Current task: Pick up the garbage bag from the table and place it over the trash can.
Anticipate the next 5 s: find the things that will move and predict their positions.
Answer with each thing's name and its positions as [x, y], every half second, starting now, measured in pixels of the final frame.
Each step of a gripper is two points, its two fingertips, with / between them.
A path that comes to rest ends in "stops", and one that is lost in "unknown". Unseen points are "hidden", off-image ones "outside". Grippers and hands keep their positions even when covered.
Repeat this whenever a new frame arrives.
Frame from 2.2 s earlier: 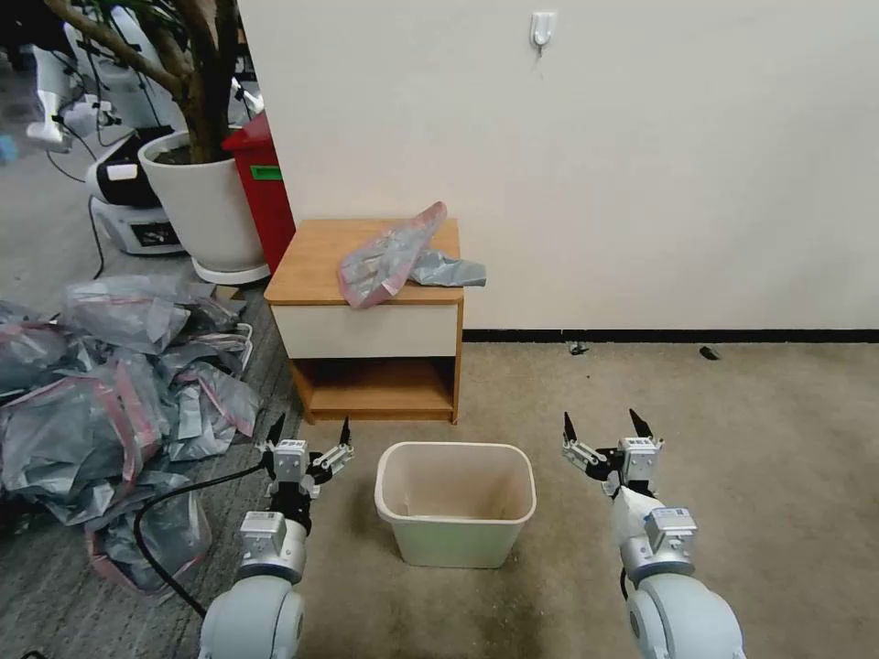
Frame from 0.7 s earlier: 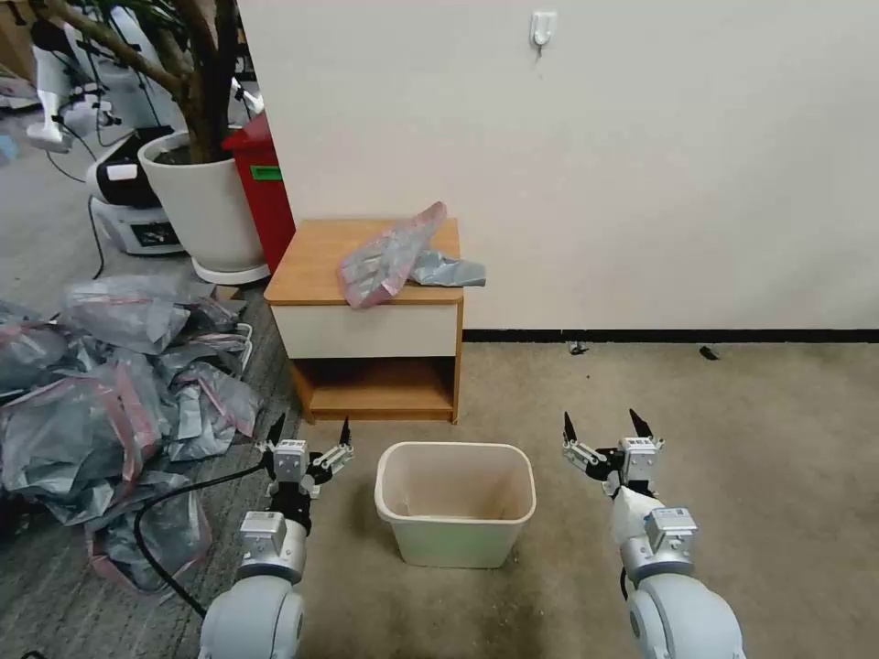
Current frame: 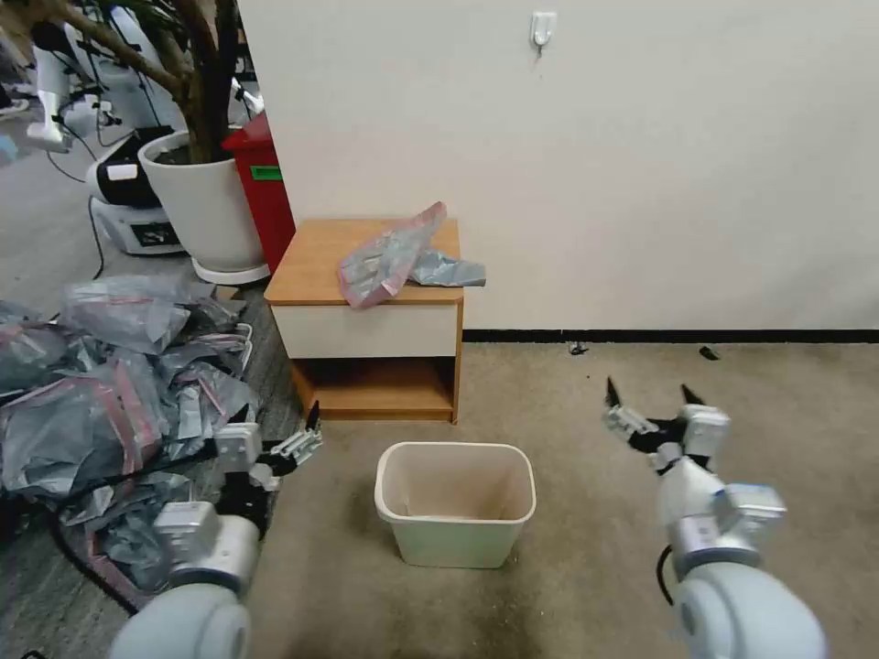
grey garbage bag with pink rim: [402, 261] [402, 261] [402, 261] [402, 261] [402, 261] [402, 261] [402, 261] [401, 259] [402, 264] [415, 287] [374, 436]
robot's left gripper: [250, 408]/[318, 404] [276, 404]/[341, 404] [271, 412]/[334, 410] [260, 417]/[324, 413] [239, 422]/[305, 415] [233, 422]/[299, 414] [225, 421]/[292, 412] [223, 421]/[290, 412] [222, 423]/[290, 414] [219, 418]/[288, 409] [219, 414]/[288, 404]
robot's right gripper: [682, 388]/[610, 381] [674, 364]/[606, 353] [597, 347]/[554, 323] [502, 318]/[490, 276] [468, 300]/[454, 259] [470, 288]/[455, 248] [470, 279]/[457, 247] [468, 268]/[464, 258] [468, 266]/[468, 266] [485, 295]/[485, 295] [446, 449]/[446, 449]

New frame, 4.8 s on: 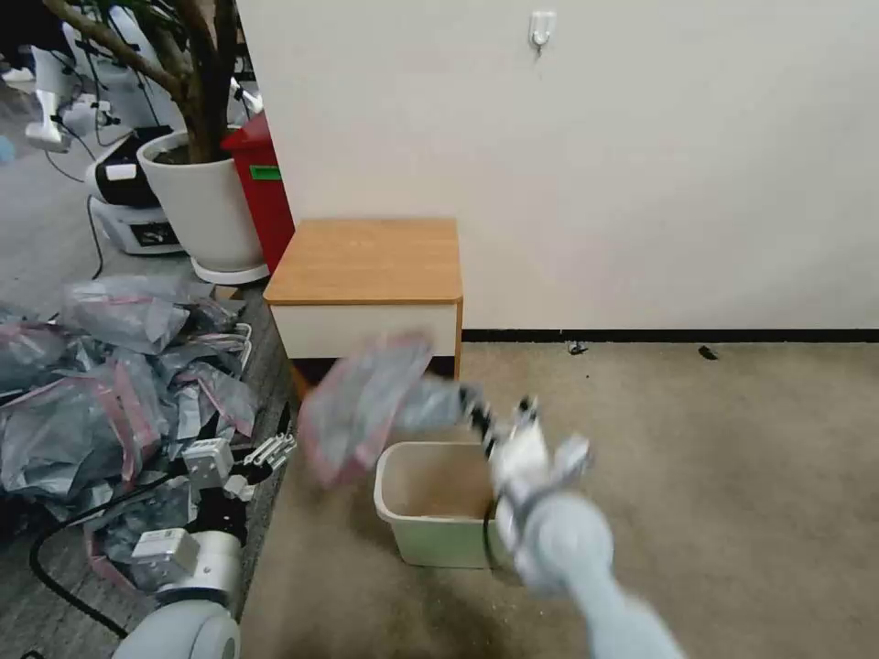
grey garbage bag with pink rim: [376, 406] [371, 481] [379, 487] [382, 487] [386, 487] [386, 487] [393, 488] [405, 486] [408, 483] [412, 491] [413, 493]
robot's left gripper: [219, 415]/[288, 405] [224, 414]/[292, 404] [241, 417]/[308, 410] [262, 419]/[328, 415] [310, 432]/[371, 440] [307, 456]/[365, 463] [325, 452]/[380, 459] [336, 447]/[390, 455] [352, 425]/[403, 438] [360, 480]/[411, 493] [359, 479]/[405, 489]
robot's right gripper: [462, 392]/[462, 391] [450, 461]/[450, 461] [475, 469]/[459, 463] [506, 468]/[465, 455] [535, 444]/[487, 431] [539, 436]/[489, 423] [541, 436]/[492, 421] [544, 438]/[497, 422] [550, 439]/[502, 422] [558, 439]/[510, 421] [561, 441]/[514, 423]

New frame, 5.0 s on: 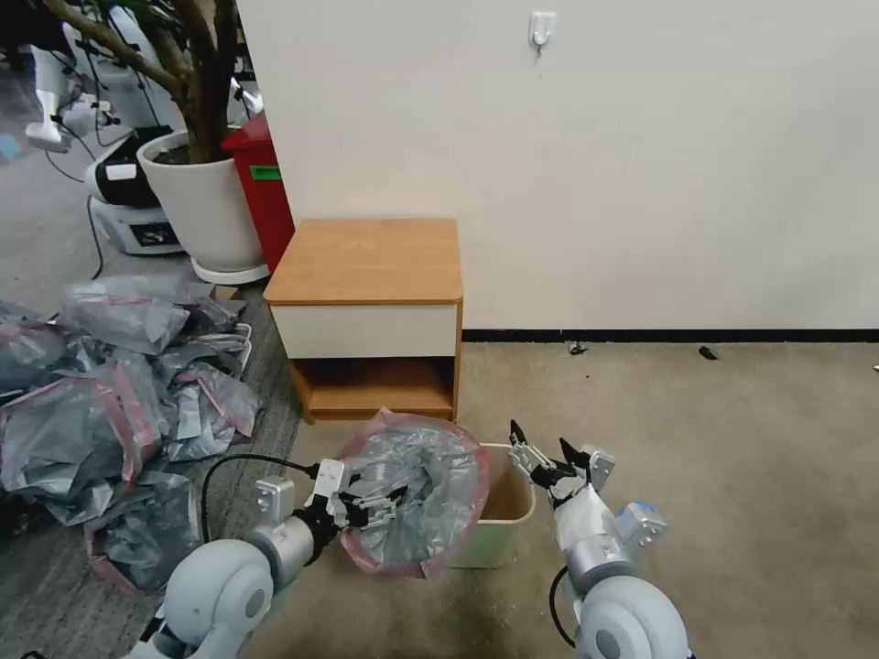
robot's left gripper: [359, 479]/[405, 489] [362, 472]/[393, 475] [362, 473]/[393, 478] [369, 481]/[399, 483] [375, 486]/[400, 488] [386, 487]/[395, 487] [388, 478]/[389, 478] [390, 468]/[392, 468] [397, 468]/[399, 468] stops
robot's right gripper: [561, 441]/[514, 423] [561, 441]/[515, 423] [561, 440]/[515, 422] [559, 439]/[514, 421] [558, 441]/[513, 422] [559, 437]/[514, 419] [537, 396]/[484, 413] [473, 443]/[433, 481] [473, 470]/[441, 495] [480, 466]/[450, 489] [461, 471]/[452, 477]

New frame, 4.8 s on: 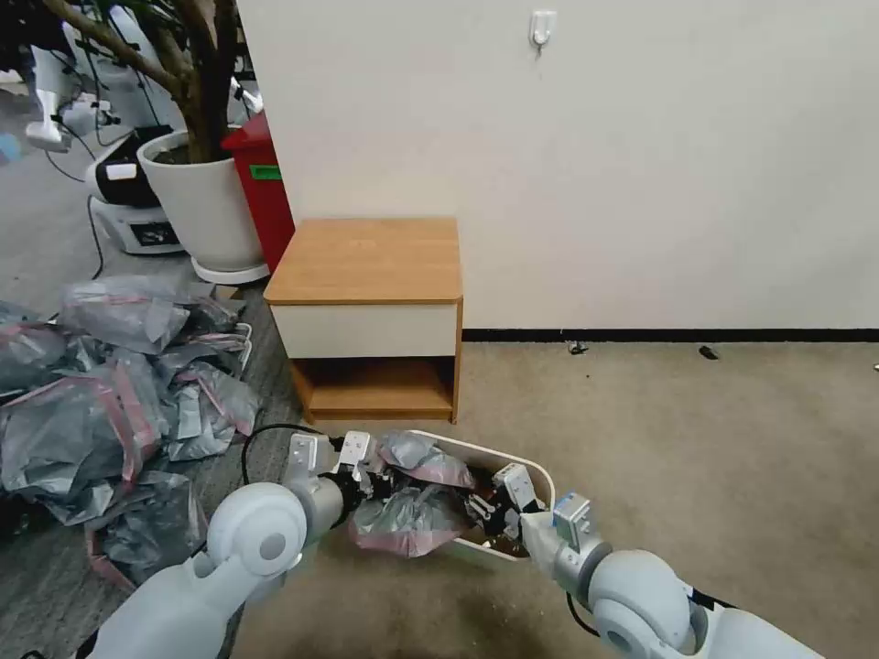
grey garbage bag with pink rim: [411, 493] [411, 498] [419, 498] [428, 497] [430, 490] [431, 478] [424, 461] [417, 445] [411, 434] stops
pale green trash can: [461, 500] [461, 505] [464, 516] [466, 526] [459, 509] [450, 487] [440, 467] [430, 449] [421, 439] stops
robot's left gripper: [399, 469]/[401, 469] [400, 475]/[401, 475] [397, 485]/[398, 485] [402, 493]/[403, 493] [394, 474]/[396, 475] [386, 451]/[388, 451] [378, 434]/[380, 434] [369, 424]/[370, 424] [355, 417]/[357, 417] stops
robot's right gripper: [469, 469]/[452, 482] [454, 473]/[453, 474] [443, 452]/[443, 452] [472, 420]/[472, 420] [494, 435]/[494, 435] [515, 433]/[515, 433] [534, 432]/[517, 438] [572, 423]/[538, 436] [576, 393]/[538, 388] [491, 441]/[457, 422] [474, 450]/[442, 432]

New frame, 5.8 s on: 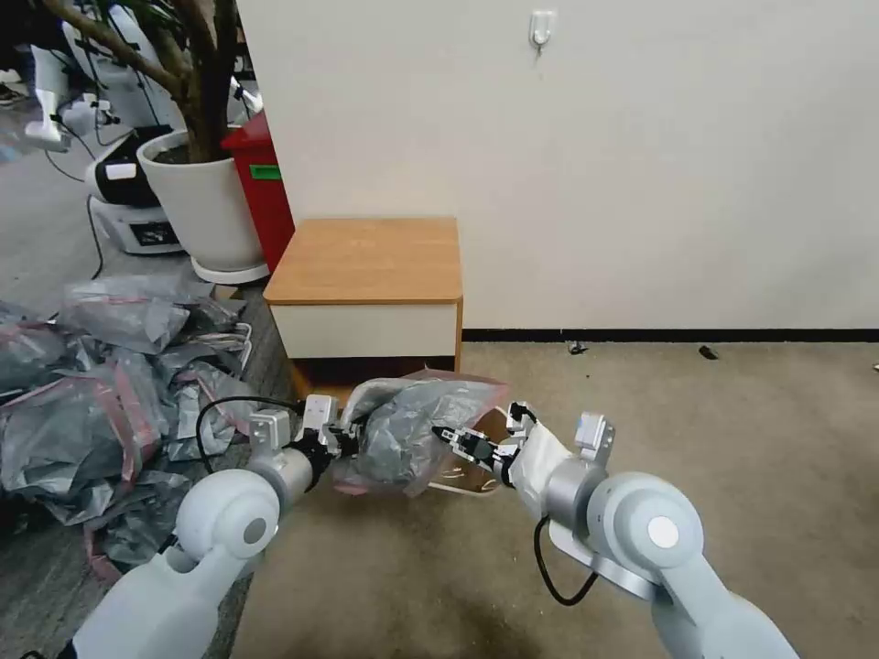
grey garbage bag with pink rim: [413, 432] [415, 433] [416, 434] [416, 424] [416, 411] [417, 396] [419, 389] [422, 393] [434, 406] [445, 419] [448, 424]
pale green trash can: [424, 438] [426, 439] [427, 439] [422, 429] [417, 415] [412, 400] [407, 392] [413, 393] [429, 406] [445, 419] [447, 424]
robot's left gripper: [365, 417]/[367, 417] [367, 418]/[368, 418] [367, 419]/[369, 419] [363, 416]/[365, 416] [353, 405]/[354, 405] [347, 399]/[348, 399] [341, 390]/[343, 389] [348, 394]/[349, 393] [363, 403]/[364, 402] [387, 434]/[389, 434] [395, 443]/[396, 443]
robot's right gripper: [446, 437]/[435, 431] [443, 440]/[434, 435] [437, 436]/[430, 431] [443, 429]/[442, 429] [460, 416]/[460, 416] [486, 411]/[486, 411] [500, 413]/[500, 413] [505, 421]/[505, 421] [507, 427]/[506, 427] [512, 443]/[512, 442] [514, 451]/[514, 451]

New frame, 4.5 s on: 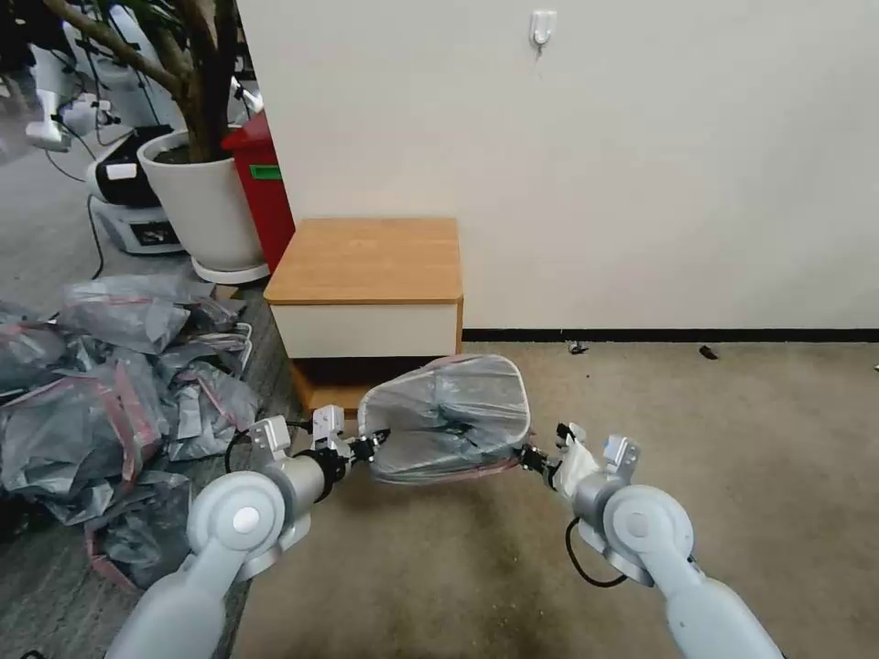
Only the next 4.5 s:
grey garbage bag with pink rim: [445, 419] [448, 424] [440, 423] [433, 421] [429, 426] [422, 426] [420, 428] [427, 438] [434, 447] [449, 459]
pale green trash can: [445, 419] [447, 424] [439, 422] [431, 420] [427, 425] [420, 425] [419, 427] [426, 437] [434, 447] [449, 460]
robot's left gripper: [387, 434]/[389, 434] [395, 443]/[396, 443] [385, 438]/[387, 437] [373, 427]/[374, 426] [371, 427]/[372, 426] [363, 425]/[364, 425] [353, 423]/[354, 422] [355, 420]/[356, 420] [365, 414]/[366, 414] [389, 420]/[390, 420]
robot's right gripper: [512, 443]/[512, 442] [514, 451]/[514, 451] [530, 456]/[507, 450] [553, 453]/[502, 448] [552, 454]/[501, 451] [558, 449]/[506, 444] [582, 439]/[527, 437] [520, 416]/[485, 430] [460, 441]/[457, 444] [450, 464]/[450, 464]

